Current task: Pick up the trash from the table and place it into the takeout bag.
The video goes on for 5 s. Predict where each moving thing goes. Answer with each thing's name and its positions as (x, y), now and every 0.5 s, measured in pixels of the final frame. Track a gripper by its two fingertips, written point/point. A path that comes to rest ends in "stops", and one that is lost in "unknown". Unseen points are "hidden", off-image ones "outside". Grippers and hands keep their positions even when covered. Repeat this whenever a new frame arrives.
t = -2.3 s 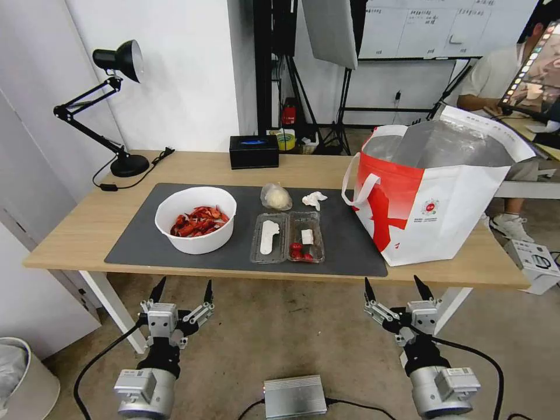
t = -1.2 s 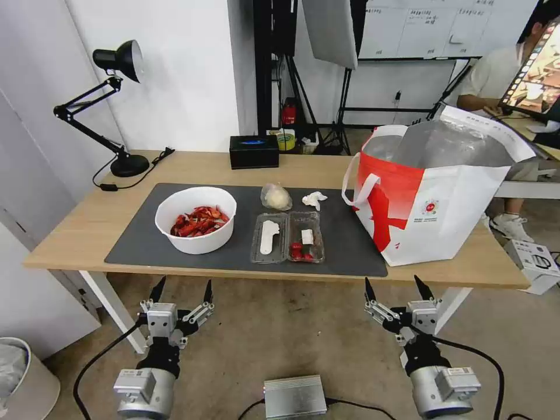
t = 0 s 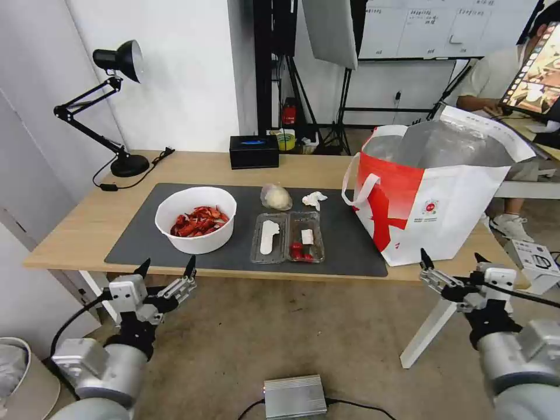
robot's left gripper: (146, 263)/(194, 259) (168, 259)/(211, 257) (182, 262)/(221, 259) (198, 264)/(232, 256) (222, 266)/(251, 254) (246, 265)/(273, 248) (259, 268)/(285, 248) (266, 274)/(291, 253) (269, 269)/(293, 248) (270, 268)/(293, 247) (268, 264)/(291, 243)
robot's right gripper: (473, 255)/(419, 251) (478, 260)/(424, 254) (472, 258)/(420, 253) (460, 256)/(409, 252) (463, 258)/(412, 254) (467, 260)/(415, 255) (466, 261)/(415, 257) (466, 262)/(414, 257) (465, 263)/(414, 259) (433, 259)/(390, 257) (430, 259)/(388, 258)

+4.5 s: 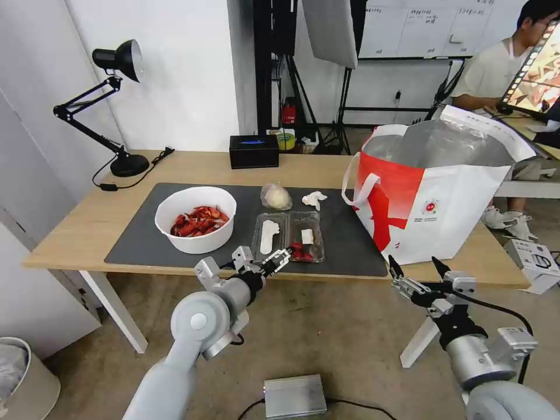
clear plastic clamshell container: (287, 238) (288, 238) (289, 238) (289, 238) (289, 238) (290, 238) (292, 235) (301, 232) (307, 233) stops
robot's left gripper: (270, 268)/(293, 247) (268, 264)/(291, 243) (268, 264)/(291, 245) (268, 268)/(292, 250) (270, 265)/(294, 247) (269, 260)/(293, 244) (270, 252)/(295, 238) (280, 242)/(307, 233) (294, 239)/(325, 239) (290, 232)/(323, 238) (289, 230)/(312, 236)

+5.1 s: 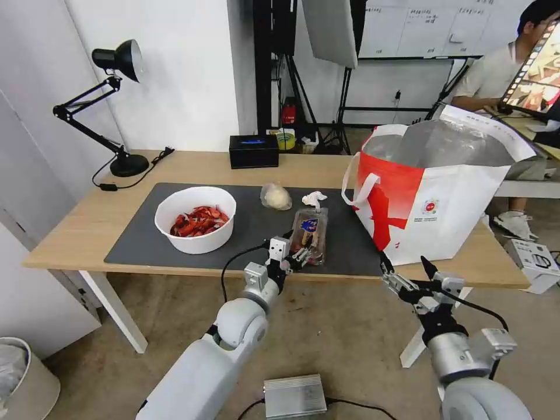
robot's left gripper: (292, 231)/(311, 236) (307, 241)/(308, 241) (306, 241)/(306, 241) (305, 240)/(305, 240) (304, 239)/(304, 239) (303, 242)/(303, 242) (304, 243)/(304, 243) (304, 243)/(304, 243) (304, 243)/(304, 244) (302, 238)/(306, 240) (262, 233)/(286, 237)
robot's right gripper: (423, 259)/(382, 253) (409, 253)/(375, 242) (391, 245)/(368, 227) (367, 247)/(355, 223) (352, 241)/(342, 216) (340, 239)/(330, 215) (335, 241)/(324, 218) (331, 242)/(320, 222) (320, 239)/(318, 234) (320, 237)/(320, 237) (324, 234)/(324, 234)

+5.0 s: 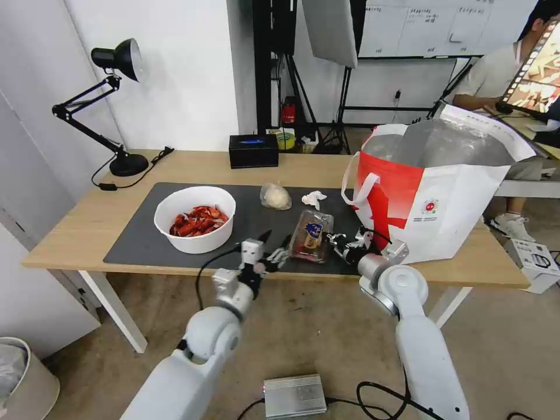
clear plastic clamshell container: (312, 236) (305, 234) (315, 226) (340, 206) (390, 167) (438, 131) (474, 106) (470, 116) (466, 125) (457, 142) hidden
robot's left gripper: (262, 233)/(286, 237) (204, 250)/(240, 252) (195, 249)/(232, 251) (189, 251)/(228, 253) (195, 253)/(233, 256) (197, 258)/(234, 261) (197, 261)/(235, 265) stops
robot's right gripper: (324, 234)/(324, 234) (319, 229)/(319, 229) (332, 225)/(332, 225) (352, 199)/(352, 199) (408, 158)/(408, 158) (476, 116)/(476, 116) (505, 109)/(505, 109) (495, 126)/(495, 126) (490, 130)/(490, 130) (478, 136)/(479, 131) (473, 151)/(476, 128)

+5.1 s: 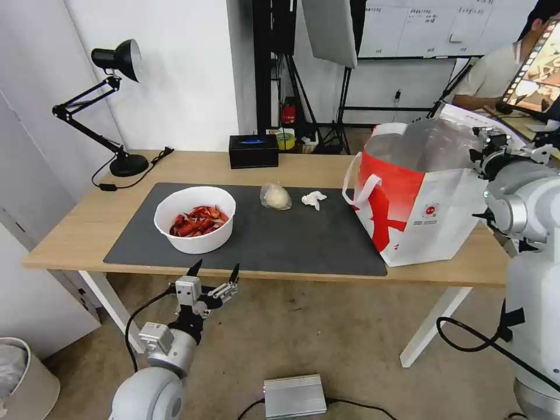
robot's left gripper: (199, 262)/(238, 265) (198, 260)/(237, 263) (196, 259)/(235, 262) (192, 256)/(231, 258) (180, 257)/(219, 258) (175, 257)/(214, 258) (176, 259)/(215, 259) (176, 260)/(215, 259) (176, 260)/(215, 259) (177, 262)/(215, 261) (174, 265)/(212, 263)
robot's right gripper: (473, 150)/(476, 128) (473, 124)/(474, 102) (440, 142)/(418, 128) (433, 206)/(391, 202) (425, 236)/(382, 232) (391, 254)/(353, 252) (379, 258)/(341, 258) (362, 248)/(326, 249) (344, 228)/(310, 229) (335, 204)/(304, 203) (331, 191)/(301, 189)

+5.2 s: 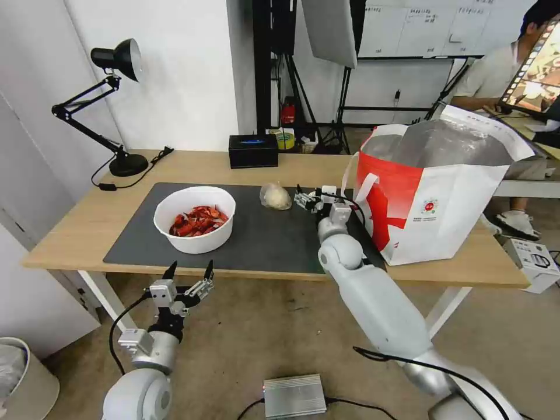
crumpled white tissue: (313, 200) (313, 200) (313, 200) (313, 200) (313, 200) (313, 200) hidden (314, 193) (304, 183) (296, 172) (302, 165)
robot's right gripper: (329, 187)/(299, 185) (327, 186)/(297, 185) (331, 190)/(301, 188) (332, 193)/(303, 191) (330, 195)/(302, 194) (324, 199)/(311, 198) (317, 200)/(317, 200) (313, 195)/(313, 195) (300, 186)/(300, 186) (289, 177)/(288, 177) (316, 170)/(316, 170)

